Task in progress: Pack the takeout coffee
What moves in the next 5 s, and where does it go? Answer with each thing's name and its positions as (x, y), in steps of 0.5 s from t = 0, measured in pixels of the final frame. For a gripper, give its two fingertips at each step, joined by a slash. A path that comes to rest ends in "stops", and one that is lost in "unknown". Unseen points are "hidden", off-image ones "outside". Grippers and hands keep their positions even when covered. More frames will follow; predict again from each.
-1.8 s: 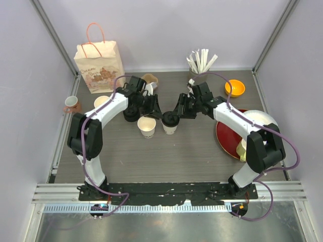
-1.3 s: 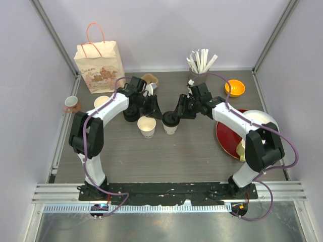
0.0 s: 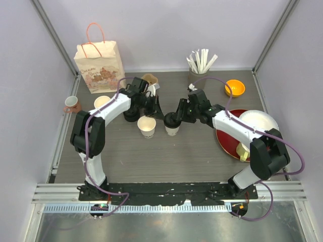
paper cup with black lid: (172, 124) (174, 124) (175, 122) (176, 123) (177, 123) (177, 123) (177, 123) (177, 123) (178, 124) stops
robot's left gripper: (165, 119)/(165, 119) (166, 118)/(167, 118) (167, 118)/(167, 118) (168, 115)/(170, 115) (167, 114)/(171, 114) (164, 118)/(170, 117) (166, 120)/(170, 118) (168, 118)/(171, 118) (171, 119)/(171, 119) stops
robot's right gripper: (174, 119)/(181, 120) (175, 119)/(182, 120) (175, 117)/(183, 118) (176, 118)/(186, 120) (174, 118)/(188, 120) (173, 117)/(187, 112) (172, 120)/(185, 112) (172, 121)/(184, 114) (174, 122)/(185, 115) (175, 122)/(186, 116) (176, 123)/(187, 117)

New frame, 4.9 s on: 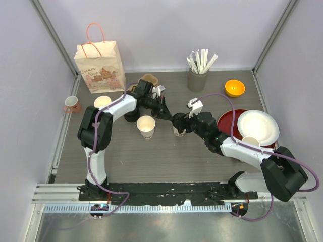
robot's left gripper: (173, 120)/(173, 120) (172, 120)/(175, 118) (173, 114)/(176, 112) (171, 124)/(173, 123) (172, 115)/(175, 113) (173, 117)/(175, 115) (173, 117)/(174, 116) (173, 117)/(174, 117) (173, 116)/(175, 115) (172, 119)/(173, 117) (171, 120)/(171, 120)

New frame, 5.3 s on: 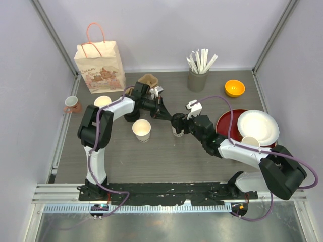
robot's left gripper: (172, 121)/(172, 121) (173, 120)/(173, 119) (171, 114)/(174, 112) (167, 109)/(171, 107) (166, 109)/(170, 107) (165, 108)/(169, 107) (163, 108)/(167, 106) (158, 107)/(163, 106) (128, 102)/(134, 104) (133, 108)/(137, 111) (134, 113)/(137, 115)
robot's right gripper: (175, 122)/(187, 118) (175, 122)/(187, 117) (175, 122)/(187, 117) (175, 121)/(187, 117) (175, 122)/(187, 117) (174, 123)/(188, 118) (174, 121)/(189, 116) (176, 119)/(191, 114) (175, 114)/(190, 108) (172, 113)/(186, 108) (172, 115)/(186, 110)

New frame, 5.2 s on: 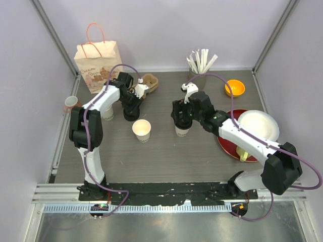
black plastic lid: (132, 112) (132, 112) (130, 112) (129, 110) (128, 107) (129, 105) (129, 105) (128, 106) (127, 104) (127, 101) (139, 124)
robot's left gripper: (134, 112)/(137, 115) (135, 111)/(137, 113) (135, 112)/(135, 112) (135, 111)/(135, 111) (131, 106)/(131, 106) (133, 104)/(133, 104) (133, 104)/(133, 104) (134, 105)/(134, 105) (131, 106)/(132, 106) (132, 100)/(132, 100) (142, 127)/(142, 127)
robot's right gripper: (172, 115)/(186, 110) (171, 116)/(185, 111) (171, 116)/(185, 111) (172, 116)/(185, 111) (149, 94)/(160, 93) (139, 108)/(147, 109) (137, 107)/(142, 109) (137, 107)/(143, 109) (138, 107)/(143, 109) (142, 90)/(148, 91) (168, 86)/(176, 87)

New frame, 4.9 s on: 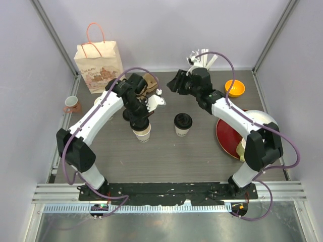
black plastic lid: (139, 124) (140, 130) (141, 129) (141, 129) (141, 128) (140, 128) (140, 127) stops
robot's left gripper: (142, 126)/(142, 126) (142, 132)/(142, 133) (145, 130)/(145, 130) (145, 131)/(145, 131) (144, 131)/(144, 131) (142, 128)/(144, 133) (128, 113)/(133, 116) (126, 127)/(132, 126) (127, 127)/(132, 125) (131, 127)/(134, 125) (128, 120)/(132, 118)
robot's right gripper: (168, 85)/(175, 86) (170, 92)/(177, 93) (169, 93)/(176, 94) (169, 94)/(176, 94) (169, 94)/(176, 95) (169, 94)/(176, 95) (150, 107)/(160, 105) (144, 123)/(156, 120) (141, 125)/(151, 121) stops

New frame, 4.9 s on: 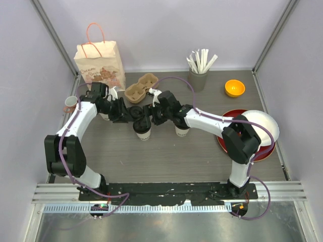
white paper cup: (143, 129) (143, 129) (143, 129) (143, 129) (143, 129) (144, 130) (143, 129) (141, 129) (138, 128) (137, 129) (135, 131)
black plastic lid: (142, 126) (142, 126) (142, 125) (142, 125) (142, 125) (143, 126) (143, 125) (142, 125) (139, 125) (136, 125) (134, 127)
robot's left gripper: (128, 121)/(132, 119) (128, 122)/(133, 120) (129, 125)/(132, 123) (130, 126)/(134, 124) (131, 127)/(135, 125) (132, 129)/(136, 127) (132, 128)/(136, 126) (128, 124)/(134, 122) (128, 125)/(133, 122) (121, 128)/(127, 126) (120, 121)/(126, 119)
robot's right gripper: (141, 125)/(151, 121) (142, 124)/(154, 119) (151, 113)/(156, 112) (151, 120)/(155, 119) (151, 123)/(154, 123) (151, 122)/(153, 122) (152, 122)/(152, 122) (151, 124)/(151, 124) (150, 127)/(150, 127) (145, 124)/(146, 124) (145, 123)/(146, 123)

